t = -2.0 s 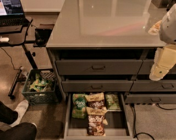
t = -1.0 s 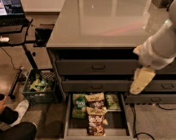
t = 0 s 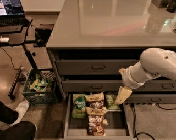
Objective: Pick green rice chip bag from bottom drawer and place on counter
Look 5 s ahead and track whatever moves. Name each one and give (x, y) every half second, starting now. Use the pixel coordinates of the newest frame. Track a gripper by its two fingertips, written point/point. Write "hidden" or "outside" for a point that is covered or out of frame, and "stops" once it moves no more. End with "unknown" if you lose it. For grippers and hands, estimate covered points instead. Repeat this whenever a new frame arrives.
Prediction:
robot gripper: (119, 71)/(117, 103) (115, 77)/(113, 108) (111, 82)/(109, 112) (104, 85)/(102, 111) (100, 86)/(98, 111) (97, 87)/(95, 112) (94, 88)/(92, 112) (91, 87)/(86, 111) (86, 89)/(82, 112) (82, 92)/(79, 114) (82, 93)/(77, 115)

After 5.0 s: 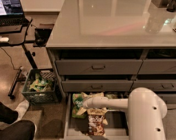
green rice chip bag: (79, 106) (79, 106) (79, 106) (79, 106) (79, 106) (80, 106) (80, 107) (80, 107) (79, 108) (79, 109) (79, 114)
robot gripper: (82, 93)/(77, 115) (81, 97)/(76, 118) (80, 99)/(76, 119) (80, 99)/(75, 120) (79, 99)/(75, 120) (79, 100)/(75, 120) (79, 101)/(76, 121) (79, 101)/(76, 120) (79, 103)/(76, 119) (79, 105)/(76, 118) (78, 110)/(77, 119)

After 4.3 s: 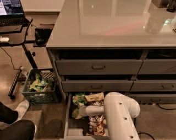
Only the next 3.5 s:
green rice chip bag: (79, 108) (79, 112) (78, 117) (79, 121) (81, 125) (82, 124) (81, 115) (79, 112)
robot gripper: (79, 103)/(76, 118) (78, 108)/(77, 119) (78, 114)/(77, 120) (79, 118)/(79, 122) (83, 122)/(83, 126) (85, 122)/(86, 126) (84, 113)/(84, 116) (81, 108)/(81, 111)

